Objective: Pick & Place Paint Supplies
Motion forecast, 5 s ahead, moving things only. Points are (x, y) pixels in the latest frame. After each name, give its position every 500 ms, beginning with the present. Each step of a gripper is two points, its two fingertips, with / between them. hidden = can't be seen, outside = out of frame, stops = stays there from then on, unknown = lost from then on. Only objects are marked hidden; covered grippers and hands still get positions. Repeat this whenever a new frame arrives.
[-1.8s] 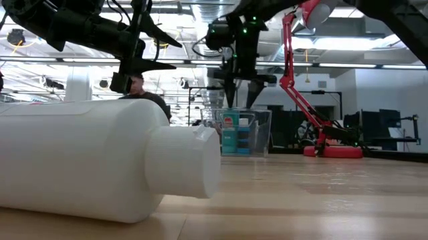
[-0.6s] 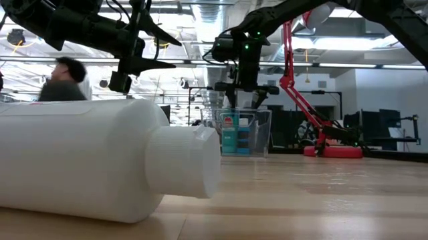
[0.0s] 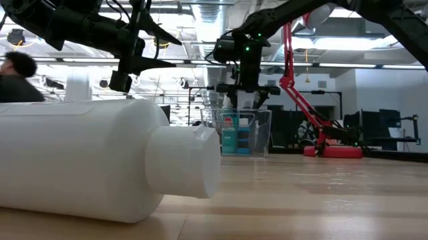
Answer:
small blue paint bottle: (243, 137) (243, 137) (243, 137) (244, 137) (245, 137) (251, 137) stops
robot's left gripper: (176, 63)/(181, 44) (176, 63)/(181, 43) (177, 63)/(181, 43) (177, 63)/(181, 43) (177, 62)/(181, 42) (177, 62)/(181, 42) (177, 62)/(181, 42) (177, 62)/(181, 42) (177, 61)/(181, 42) (175, 55)/(179, 34) (174, 52)/(178, 30)
robot's right gripper: (235, 116)/(251, 117) (233, 119)/(249, 119) (233, 123)/(249, 124) (236, 123)/(248, 124) (241, 123)/(249, 123) (246, 123)/(254, 123) (242, 124)/(257, 123) (246, 125)/(263, 124) (241, 118)/(258, 117) (228, 94)/(244, 95) (228, 63)/(243, 63)

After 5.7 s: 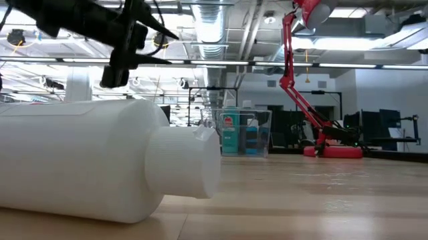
robot's left gripper: (172, 61)/(178, 39) (159, 40)/(171, 22) (47, 34)/(72, 29) outside outside outside outside outside outside outside outside/(11, 90)

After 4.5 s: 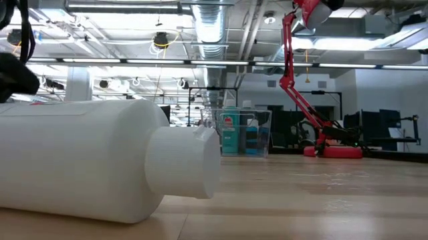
red paint bottle: hidden (9, 103) (78, 71) (128, 48) (158, 27) (161, 14) (161, 12) (160, 8) (161, 5) (159, 3) (159, 1)
robot's left gripper: outside outside/(11, 90) (93, 80)/(109, 64) (154, 44)/(159, 28) (164, 33)/(164, 18) (168, 19)/(167, 1) (168, 15)/outside (168, 14)/outside (168, 9)/outside stops
robot's right gripper: outside outside outside outside outside outside outside outside outside/(175, 11) outside/(166, 1) outside

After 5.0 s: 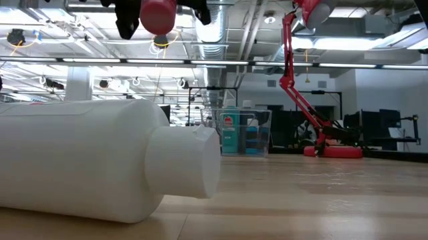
red paint bottle: (159, 1) (158, 2) (161, 3) (173, 5) (185, 8) (197, 21) (210, 49) (215, 68) (219, 85) (217, 94) (216, 104)
robot's left gripper: (168, 7)/outside (168, 8)/outside (168, 8)/outside (168, 8)/outside (164, 9)/outside (161, 12)/outside (161, 14)/outside (162, 3)/outside outside stops
robot's right gripper: outside outside outside outside outside outside/(210, 4) (207, 31)/(219, 36) (211, 57)/(224, 59) (216, 66)/(229, 68) (216, 68)/(229, 70) (208, 85)/(221, 87)

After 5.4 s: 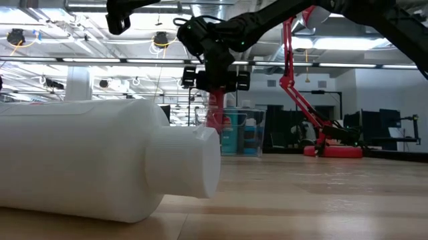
red paint bottle: (215, 112) (215, 123) stops
robot's left gripper: outside outside (159, 2)/outside (159, 2)/outside (159, 2)/outside (159, 3)/outside (158, 4)/outside (158, 4)/outside (158, 3)/outside outside outside
robot's right gripper: (211, 91)/(223, 92) (210, 103)/(222, 104) (211, 104)/(223, 105) (210, 107)/(223, 108) (208, 108)/(223, 109) (208, 111)/(224, 112) (202, 111)/(226, 114) (198, 106)/(223, 108) (191, 89)/(217, 90) (187, 67)/(215, 67) (173, 22)/(205, 38)

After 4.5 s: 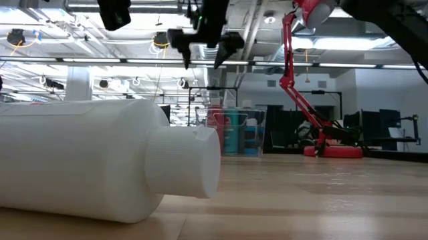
robot's left gripper: outside outside outside (149, 41)/outside (140, 78)/(137, 37) (152, 89)/(150, 75) (151, 128)/(159, 122) (147, 132)/(156, 128) (147, 155)/(156, 154) (143, 169)/(152, 170) (146, 173)/(147, 173)
robot's right gripper: (187, 67)/(215, 67) (173, 22)/(205, 38) outside outside outside outside outside outside outside outside outside

